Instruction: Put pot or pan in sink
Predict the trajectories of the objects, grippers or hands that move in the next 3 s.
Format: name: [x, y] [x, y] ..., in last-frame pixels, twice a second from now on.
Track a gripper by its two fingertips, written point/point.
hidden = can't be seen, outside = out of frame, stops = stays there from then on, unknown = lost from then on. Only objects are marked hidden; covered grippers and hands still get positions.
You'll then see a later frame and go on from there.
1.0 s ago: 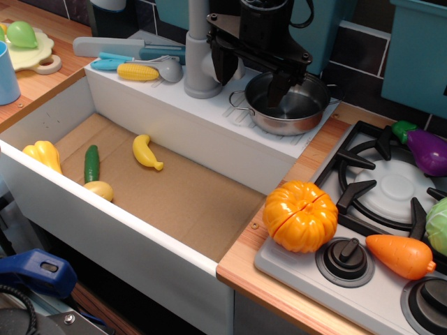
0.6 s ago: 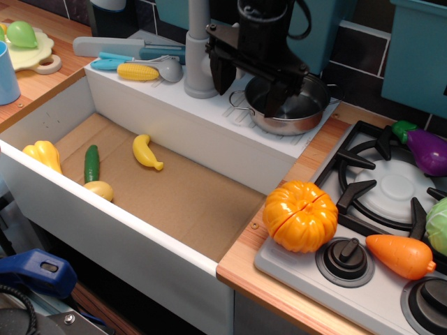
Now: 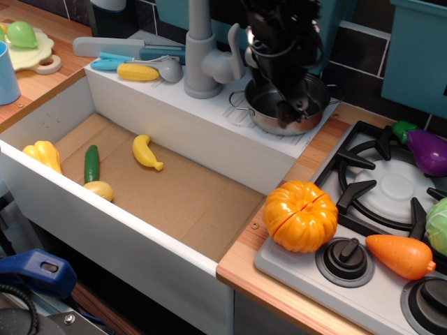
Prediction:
small steel pot: [287, 103] [287, 103] [287, 103] [268, 106] [247, 115] [192, 135] [177, 154]
black robot gripper: [259, 91]/[283, 128] [262, 95]/[285, 133] [272, 109]/[293, 145] [280, 125]/[290, 141] [271, 132]/[279, 144] [224, 156]/[232, 168] [210, 177]/[219, 188]

